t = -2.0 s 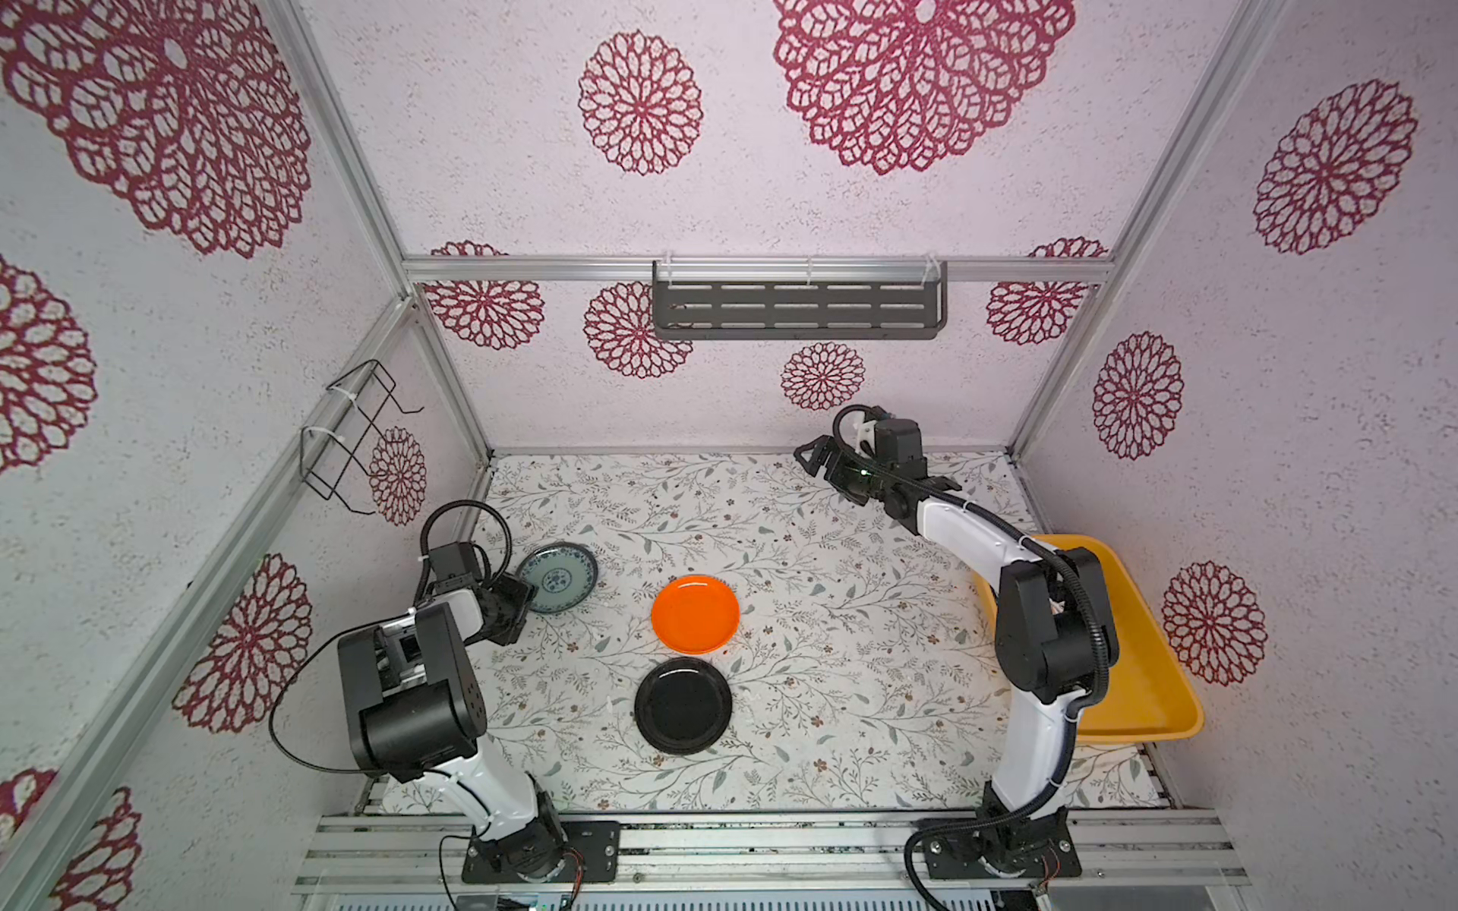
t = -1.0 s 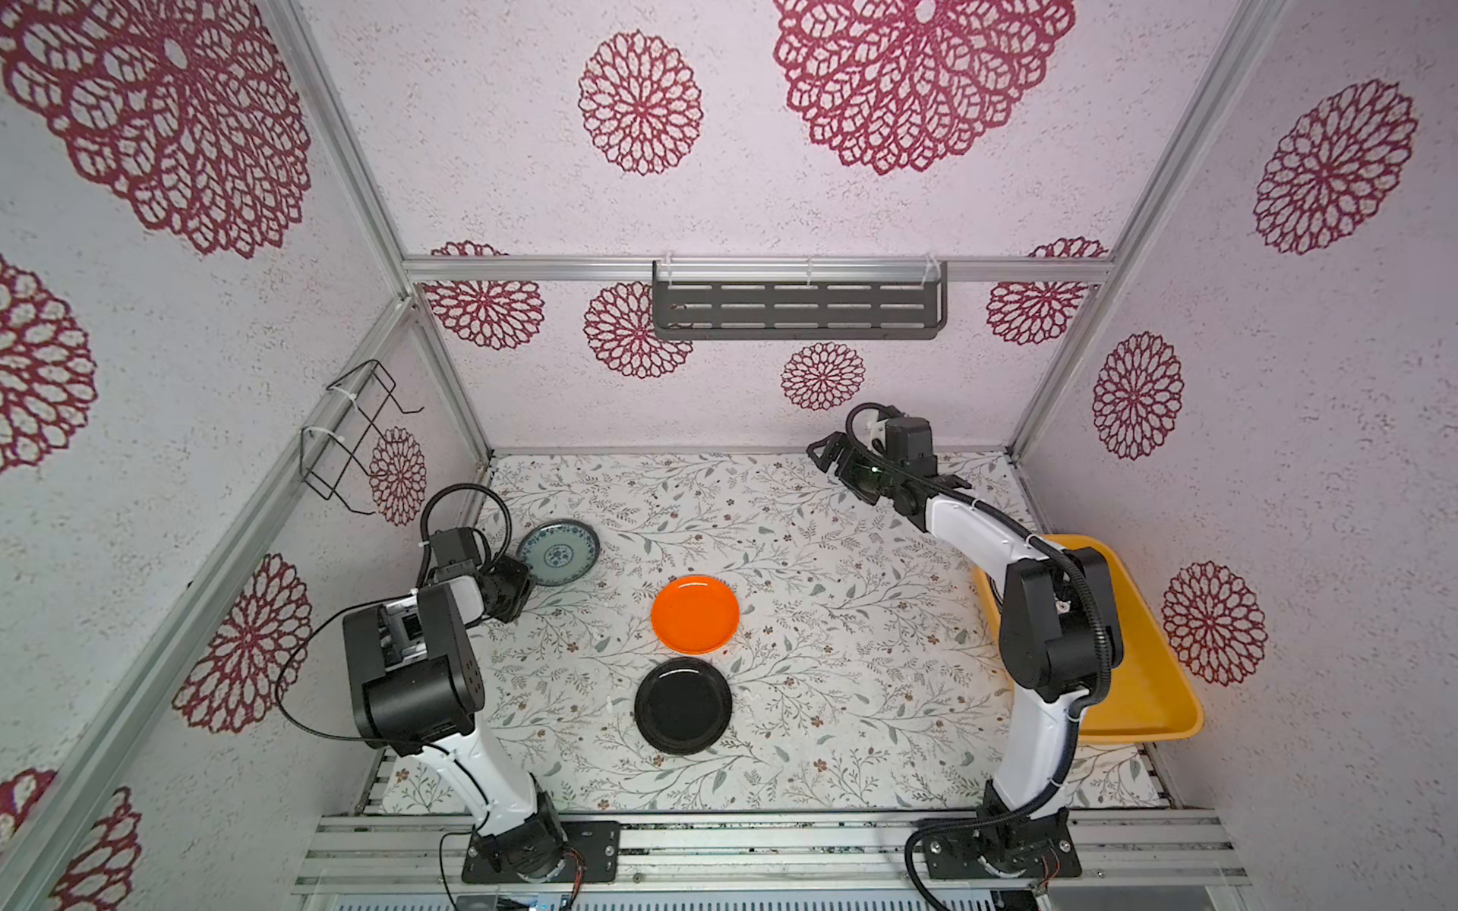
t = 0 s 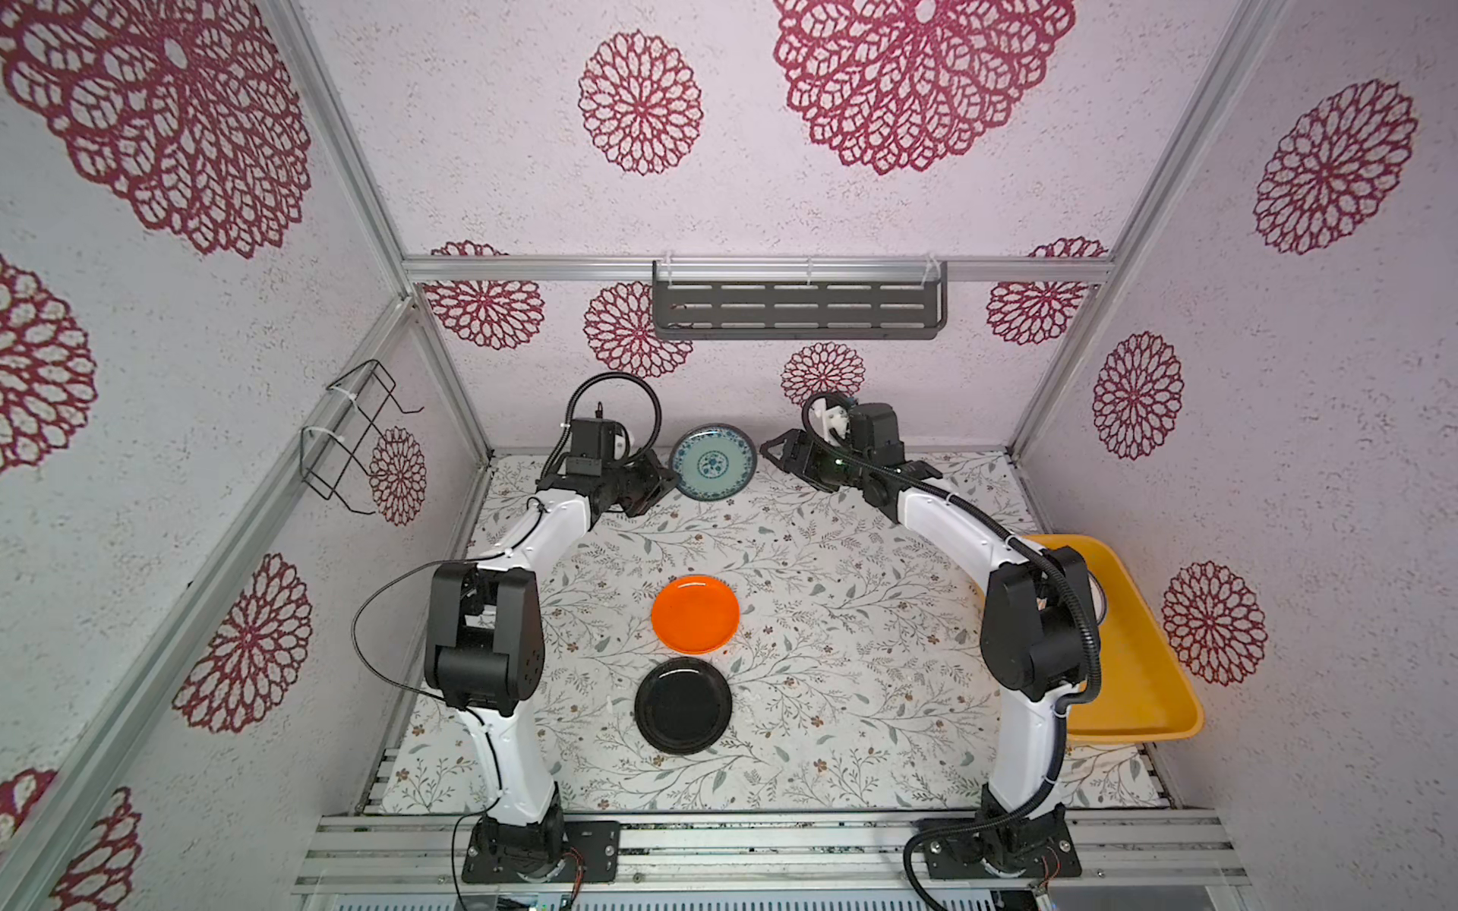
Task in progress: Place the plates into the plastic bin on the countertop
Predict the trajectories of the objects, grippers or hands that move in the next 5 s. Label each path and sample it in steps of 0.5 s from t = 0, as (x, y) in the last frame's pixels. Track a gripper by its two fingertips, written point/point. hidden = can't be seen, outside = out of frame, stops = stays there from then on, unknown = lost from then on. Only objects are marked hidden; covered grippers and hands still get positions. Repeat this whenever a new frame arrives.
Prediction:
blue patterned plate: (713, 462) (731, 474) (737, 484) (801, 494) (903, 516) (997, 546) (1027, 569) (1049, 580) stops
robot's left gripper: (676, 479)/(678, 477) (693, 482)/(695, 481) (691, 489)/(699, 483) (671, 491)/(706, 467) (734, 499)/(785, 481) (747, 488)/(800, 477) (753, 476)/(805, 469) (755, 472)/(806, 461) (753, 472)/(802, 460) (750, 476)/(799, 463) (728, 485)/(776, 470)
robot's right gripper: (765, 446)/(792, 460) (768, 469)/(774, 472) (773, 474)/(773, 474) (816, 495)/(817, 496) (962, 519)/(962, 520) (1029, 569)/(1029, 570) (1075, 587)/(1076, 588) (1091, 599)/(1091, 600) (1087, 601)/(1088, 602) (1084, 602)/(1087, 607) (1084, 588)/(1101, 619)

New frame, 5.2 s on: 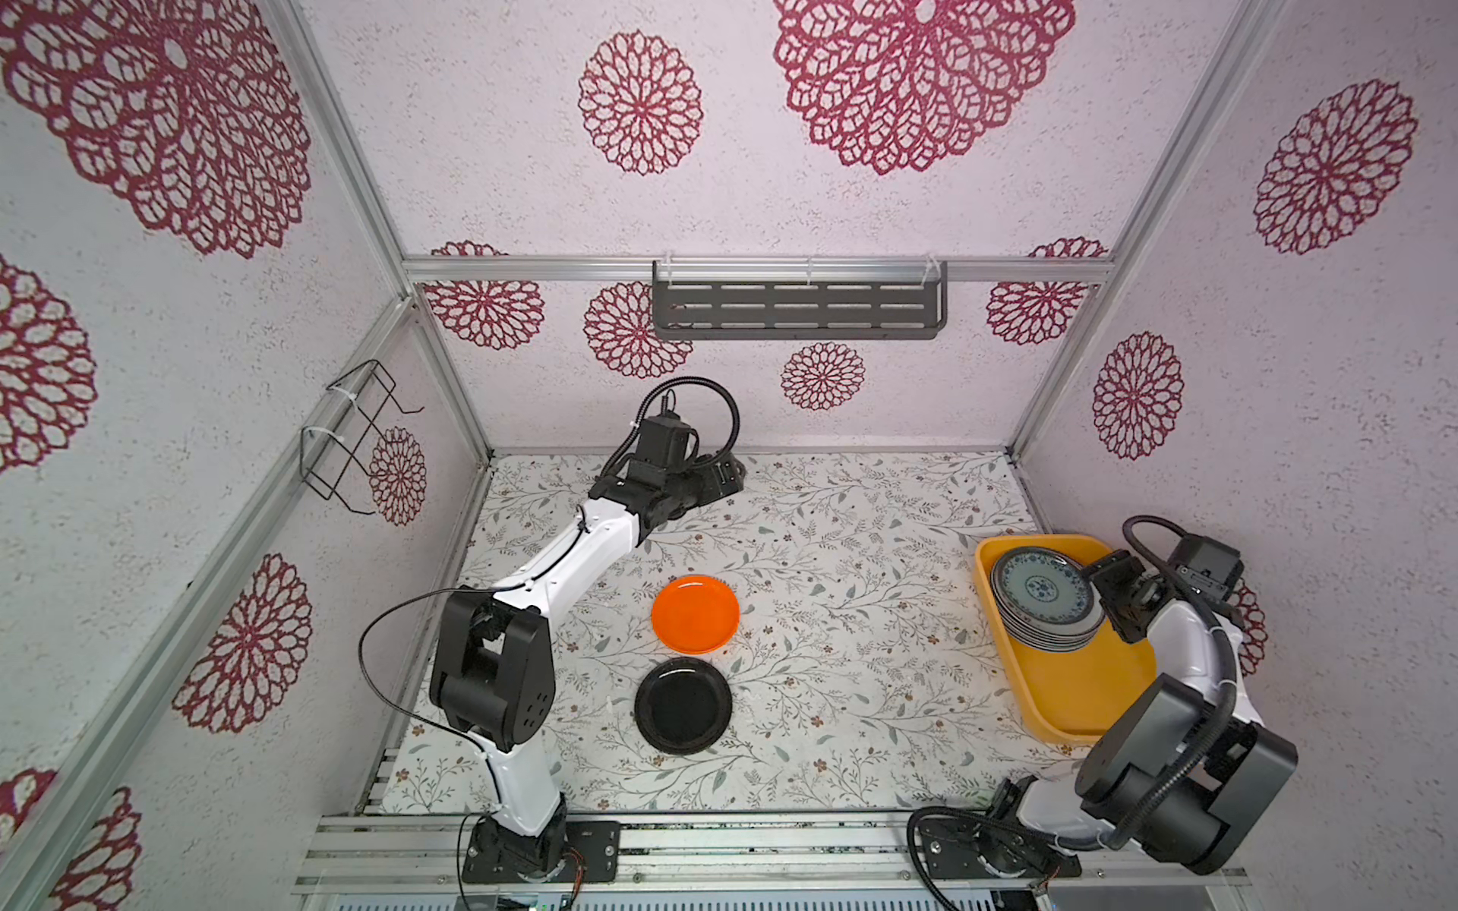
orange plate: (695, 613) (695, 613) (695, 613) (697, 611) (703, 606) (717, 594) (725, 591) (729, 590) (729, 590) (725, 564) (744, 535)
robot's left gripper: (697, 489)/(742, 469) (637, 555)/(677, 527) (638, 624)/(678, 597) (651, 626)/(679, 605) (660, 613)/(670, 605) (664, 597)/(665, 596) (666, 597)/(692, 581) (685, 597)/(705, 588) (692, 592)/(696, 590) (688, 571)/(691, 570) (702, 537)/(704, 536)
robot's right gripper: (1089, 563)/(1114, 601) (985, 516)/(1025, 550) (877, 519)/(918, 543) (862, 509)/(906, 531) (884, 498)/(934, 520) (894, 499)/(945, 522) (898, 507)/(950, 530) (901, 514)/(954, 537) (913, 508)/(966, 534) (890, 488)/(934, 512) (814, 505)/(846, 521)

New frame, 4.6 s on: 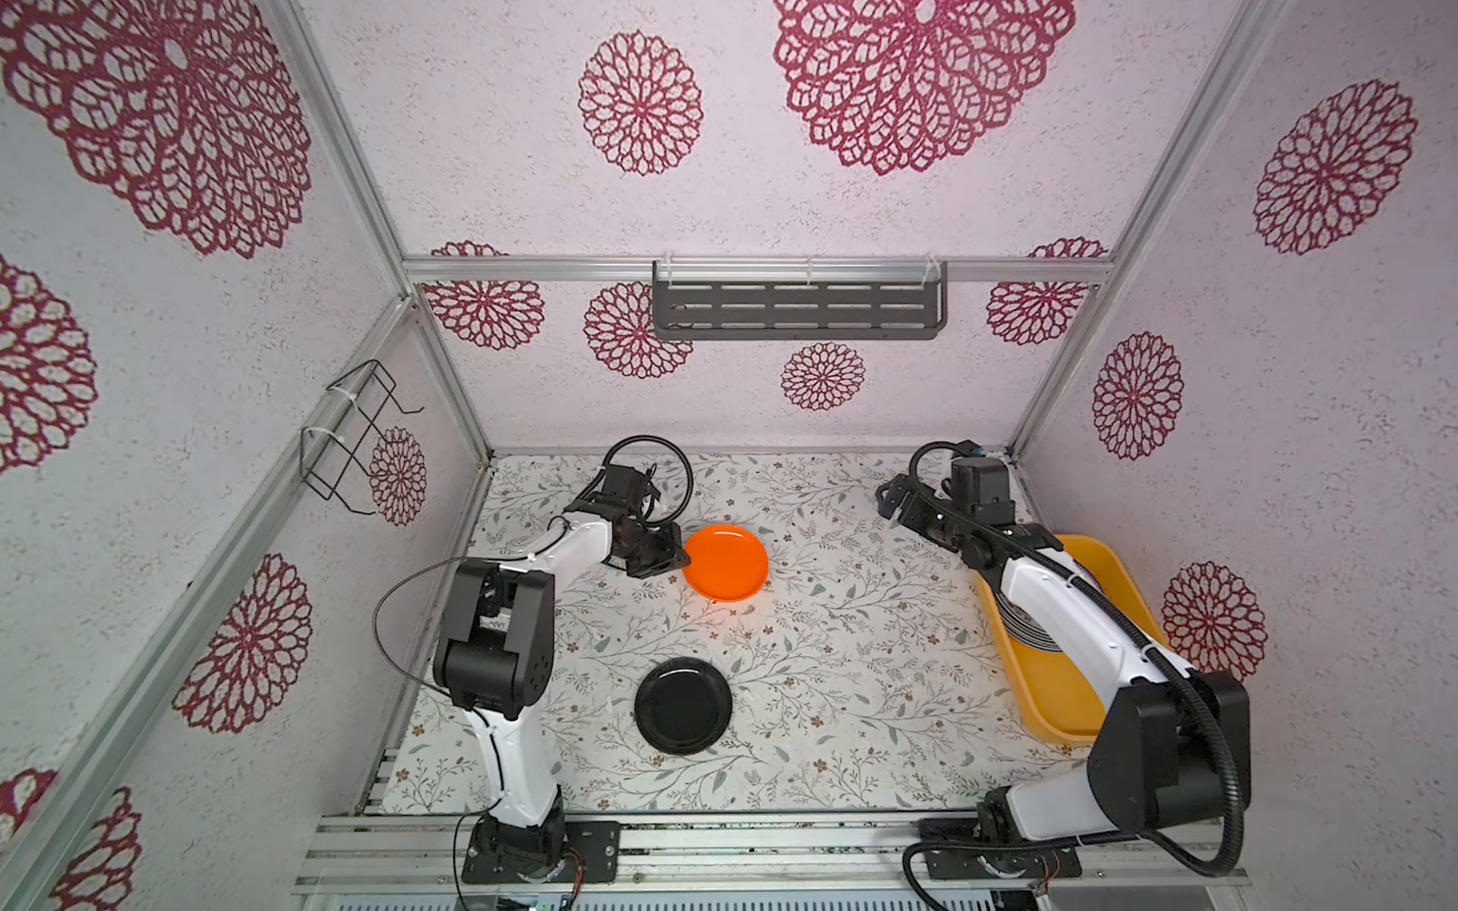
orange plate: (724, 560) (747, 531) (769, 530) (774, 530) (826, 527) (919, 526) (977, 548) (1035, 571) (1053, 581) stops
robot's left gripper: (687, 563)/(690, 562) (708, 533)/(711, 532) (729, 532)/(732, 531) (729, 530)/(746, 523) (714, 532)/(752, 519) (715, 510)/(758, 497) (719, 509)/(765, 492) (718, 509)/(764, 490) (716, 510)/(762, 490) (710, 519)/(756, 500) (655, 560)/(701, 538)
robot's right gripper: (880, 488)/(923, 511) (806, 509)/(836, 524) (804, 525)/(814, 531) (811, 529)/(812, 529) (842, 526)/(843, 527) (987, 532)/(988, 533) (1107, 587)/(1107, 587) (1095, 602)/(1095, 603) (1088, 600)/(1090, 603) (1091, 585)/(1106, 614) (1031, 545)/(1062, 583)

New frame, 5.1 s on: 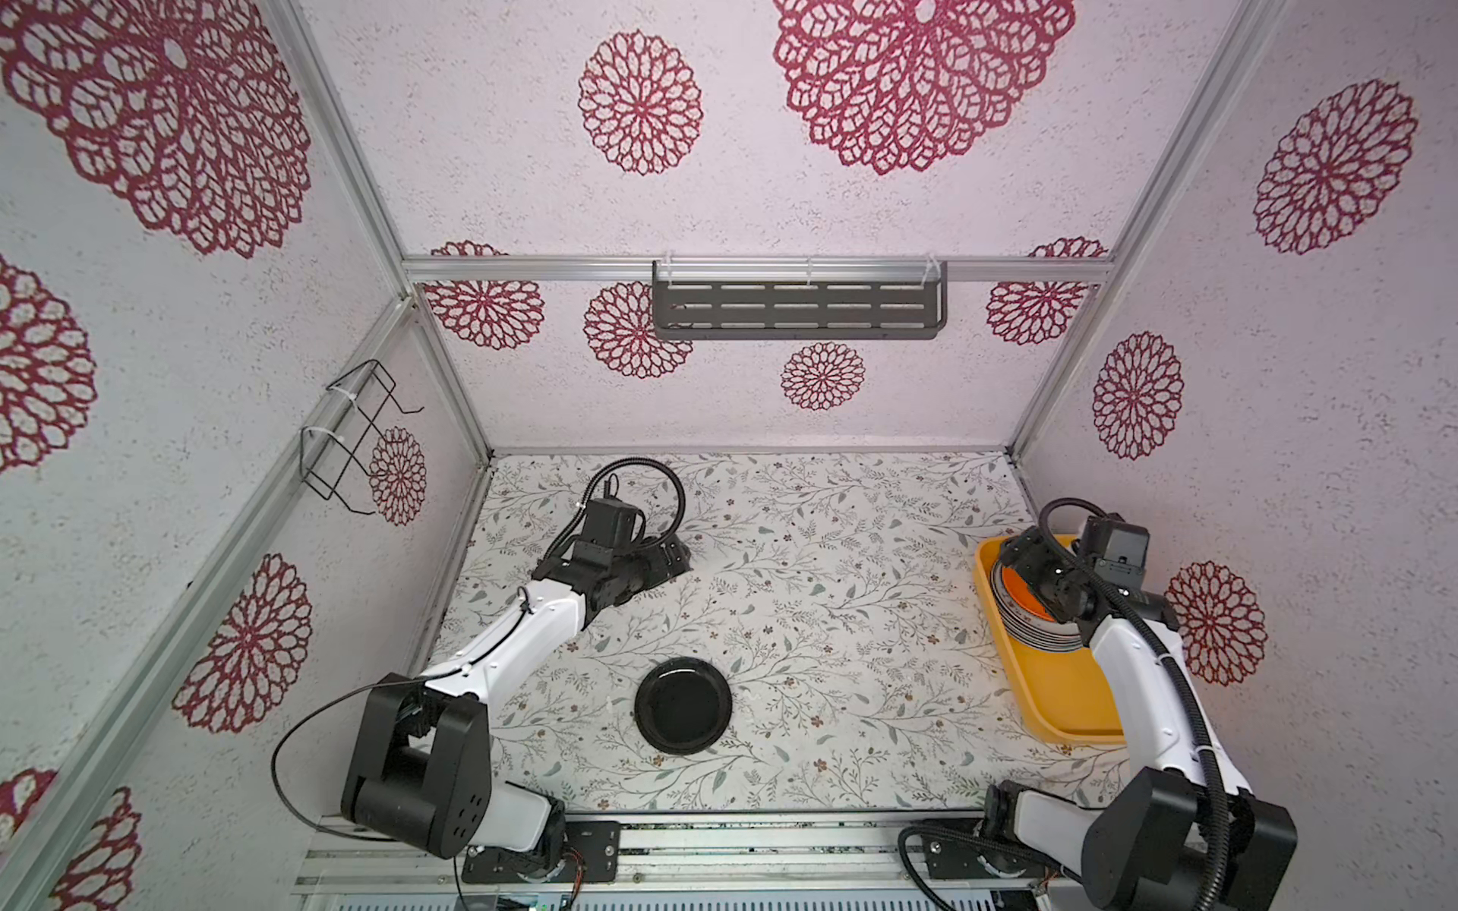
robot's left gripper: (644, 577)/(690, 553) (615, 672)/(659, 640) (628, 701)/(667, 673) (636, 704)/(667, 684) (637, 698)/(659, 684) (641, 688)/(661, 676) (641, 695)/(668, 680) (633, 720)/(664, 702) (648, 718)/(669, 706) (645, 717)/(656, 710) (651, 705)/(654, 703)
robot's right gripper: (1006, 540)/(1039, 577) (905, 533)/(939, 563) (894, 509)/(927, 538) (891, 501)/(925, 530) (896, 504)/(932, 532) (898, 513)/(935, 541) (891, 523)/(928, 550) (852, 538)/(891, 561) (857, 538)/(895, 562) (860, 548)/(897, 573) (855, 561)/(891, 583)

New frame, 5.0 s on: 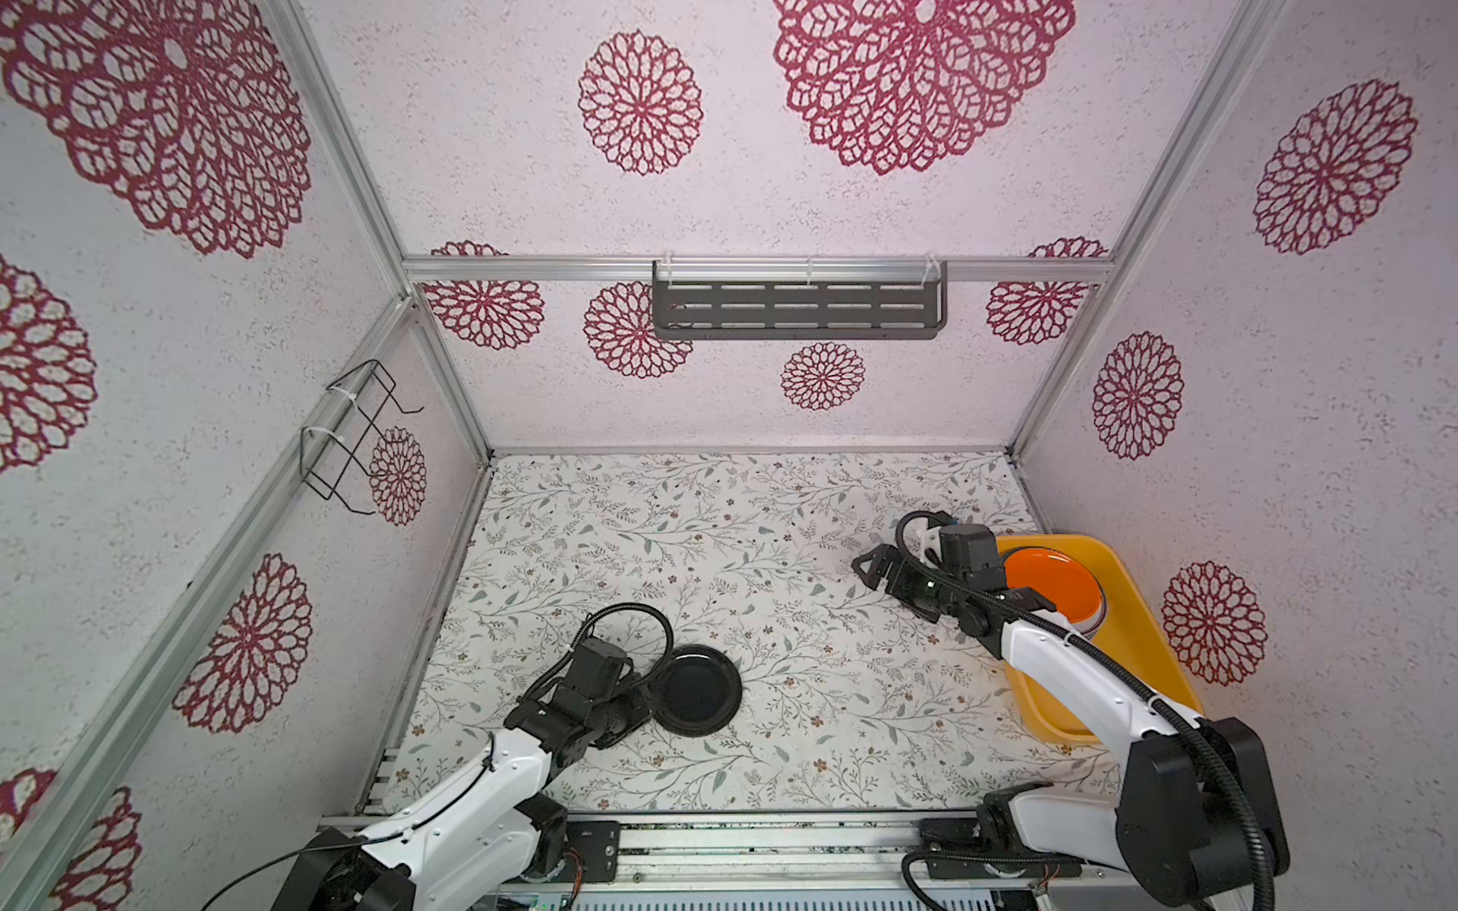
black plate: (693, 690) (723, 627) (779, 577) (805, 562) (819, 553) (937, 534) (1031, 548) (1056, 576) stops
robot's left gripper: (651, 705)/(654, 703) (674, 645)/(677, 643) (743, 575)/(746, 573) (764, 563)/(767, 561) (751, 547)/(784, 535) (719, 522)/(762, 504) (704, 507)/(745, 486) (698, 505)/(738, 482) (696, 508)/(736, 484) (696, 513)/(736, 489) (672, 514)/(714, 491)
robot's right gripper: (855, 561)/(891, 583) (843, 555)/(875, 575) (829, 555)/(855, 567) (835, 556)/(844, 560) (848, 550)/(848, 550) (968, 527)/(969, 528) (1100, 576)/(1100, 577) (1100, 595)/(1100, 596) (1095, 600)/(1096, 603) (1092, 592)/(1109, 619) (1098, 563)/(1139, 613)

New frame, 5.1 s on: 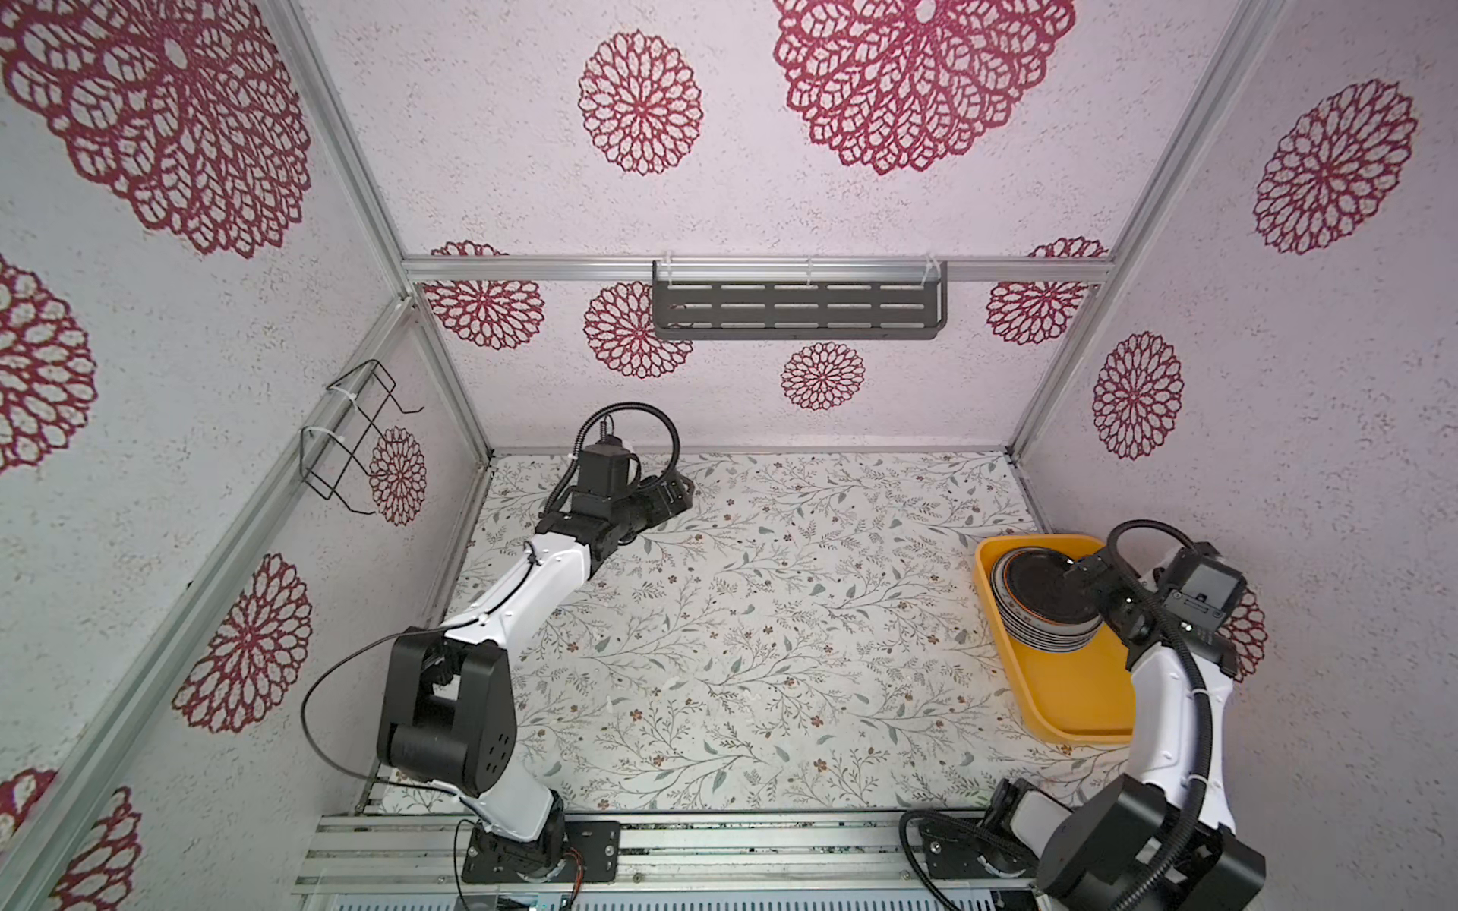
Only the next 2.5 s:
robot's left gripper: (649, 509)/(692, 485) (518, 548)/(574, 527) (481, 595)/(537, 571) (491, 575)/(545, 557) stops
robot's right gripper: (1080, 558)/(1123, 605) (989, 560)/(1044, 590) (955, 587)/(1015, 604) (950, 581)/(1009, 596) (962, 573)/(1019, 589) (957, 571)/(1014, 586)

